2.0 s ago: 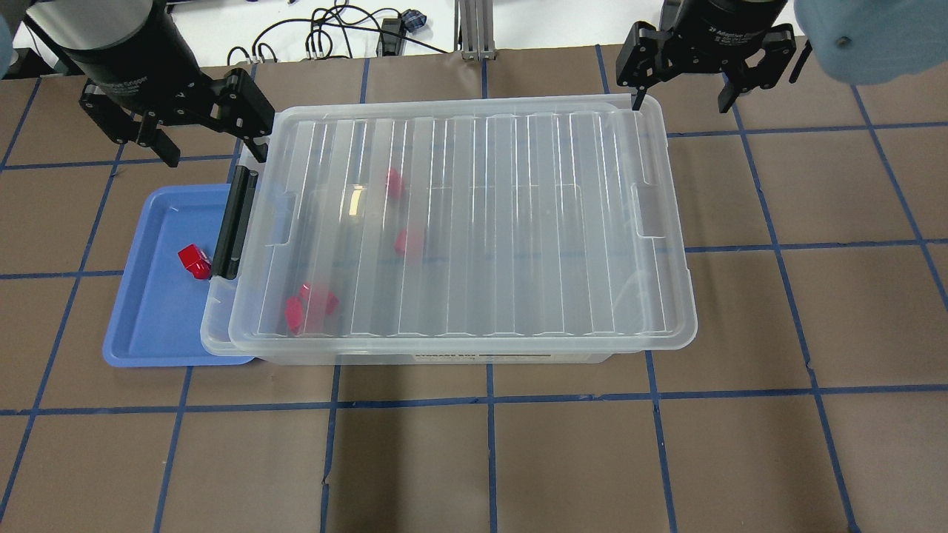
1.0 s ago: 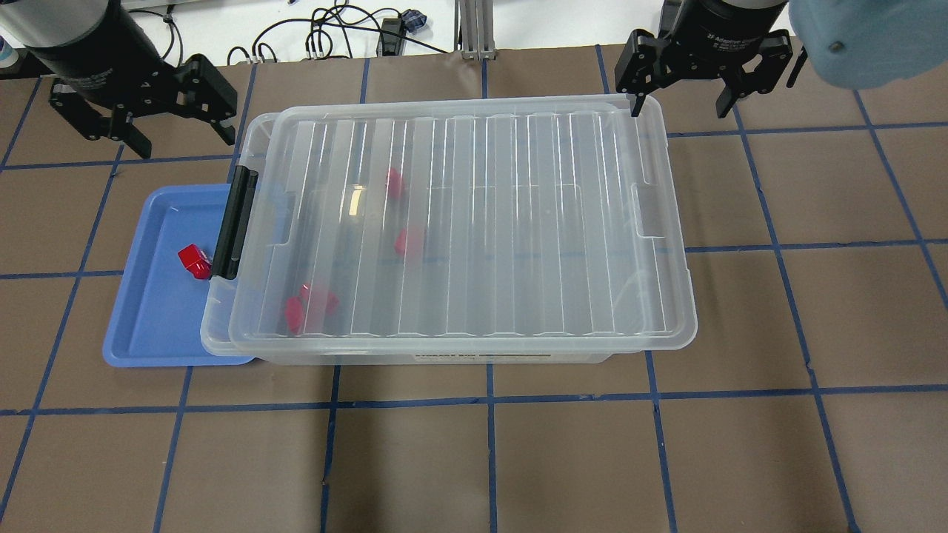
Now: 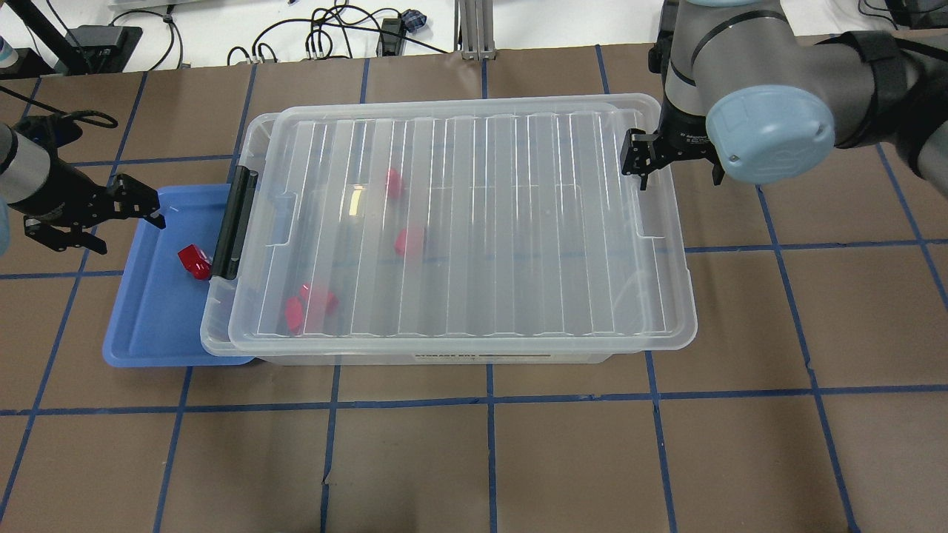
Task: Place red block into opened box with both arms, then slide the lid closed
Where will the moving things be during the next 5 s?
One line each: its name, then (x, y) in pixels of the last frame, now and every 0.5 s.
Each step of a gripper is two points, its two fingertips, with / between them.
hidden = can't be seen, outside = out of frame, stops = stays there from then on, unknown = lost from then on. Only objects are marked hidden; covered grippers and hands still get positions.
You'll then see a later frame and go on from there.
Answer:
red block: (194, 262) (194, 262) (194, 262) (194, 262) (194, 262) (194, 262) (182, 256) (155, 215) (230, 163) (279, 201) (304, 230)
clear ribbed plastic lid: (465, 225) (471, 224) (491, 221) (518, 219) (536, 218) (567, 216) (582, 216) (590, 216) stops
robot's left gripper: (106, 248)/(161, 224) (129, 261)/(180, 239) (145, 274)/(193, 251) (151, 274)/(198, 252) (166, 278)/(209, 255) (176, 277)/(213, 257) (173, 252)/(190, 244) (140, 196)/(161, 187) (225, 165)/(249, 159) (288, 198)/(309, 195) (298, 227)/(319, 224)
robot's right gripper: (646, 182)/(713, 178) (660, 196)/(727, 191) (682, 191)/(749, 187) (711, 187)/(780, 185) (741, 184)/(810, 185) (767, 184)/(838, 185) (776, 185)/(848, 185) (785, 183)/(858, 185) (779, 148)/(854, 151) (693, 96)/(769, 97) (665, 107)/(744, 113)

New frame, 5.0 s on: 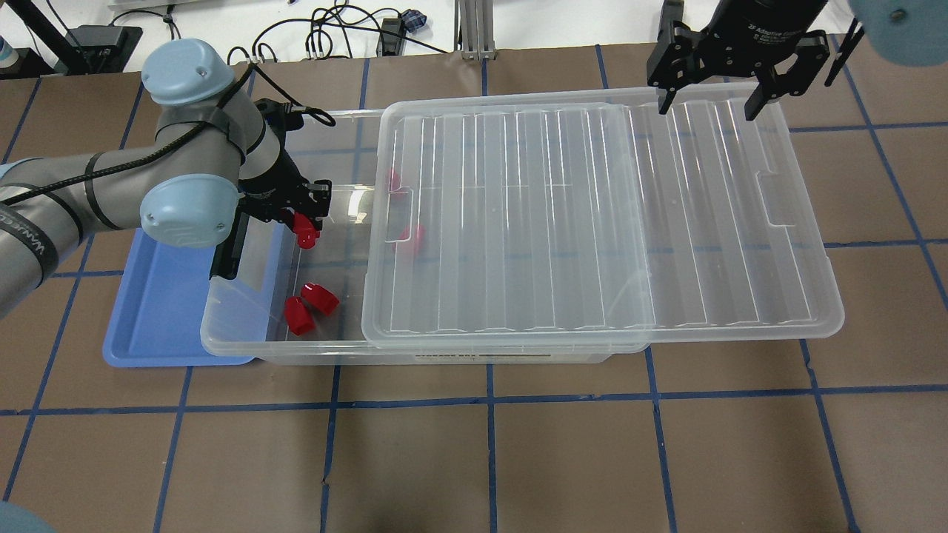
red block: (304, 230) (316, 243) (332, 253) (345, 258) stops
clear ribbed plastic lid: (592, 216) (592, 216) (592, 216) (592, 216) (592, 216) (592, 216) (592, 216) (592, 216) (584, 216) (552, 217) (495, 219)
robot's left gripper: (298, 227)/(319, 224) (313, 241)/(332, 239) (327, 250)/(345, 248) (311, 249)/(352, 244) (294, 233)/(347, 226) (267, 203)/(326, 196) (208, 165)/(280, 160) (188, 156)/(265, 150) stops
robot's right gripper: (665, 107)/(744, 113) (665, 107)/(743, 114) (664, 106)/(743, 113) (664, 105)/(743, 112) (673, 102)/(752, 109) (755, 98)/(834, 108) (843, 149)/(920, 150) (834, 204)/(905, 202) (816, 214)/(883, 213) (775, 209)/(840, 205) (713, 199)/(775, 194)

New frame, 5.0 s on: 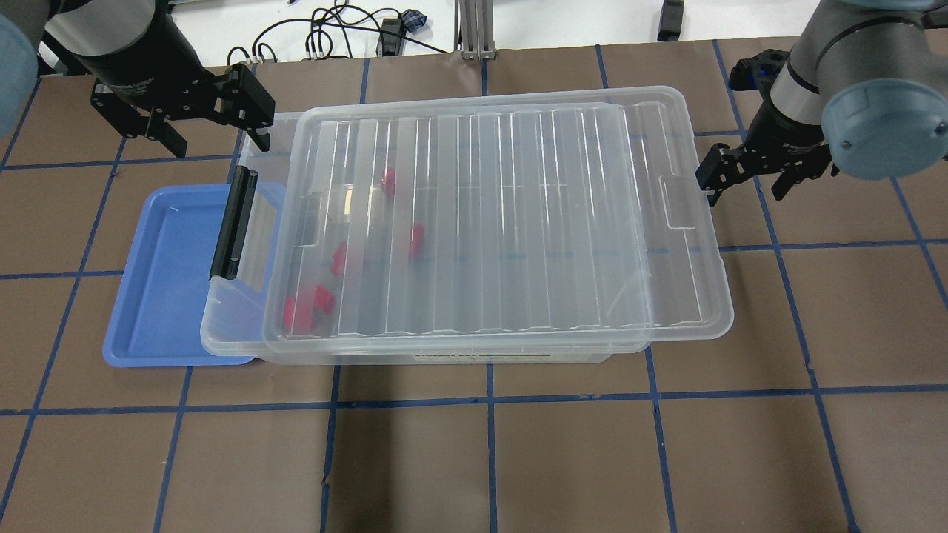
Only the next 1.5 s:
clear ribbed plastic lid: (495, 219) (476, 221) (467, 222) (467, 222)
robot's right gripper: (713, 199)/(775, 194) (683, 197)/(745, 192) (691, 159)/(758, 152) (682, 133)/(760, 129)

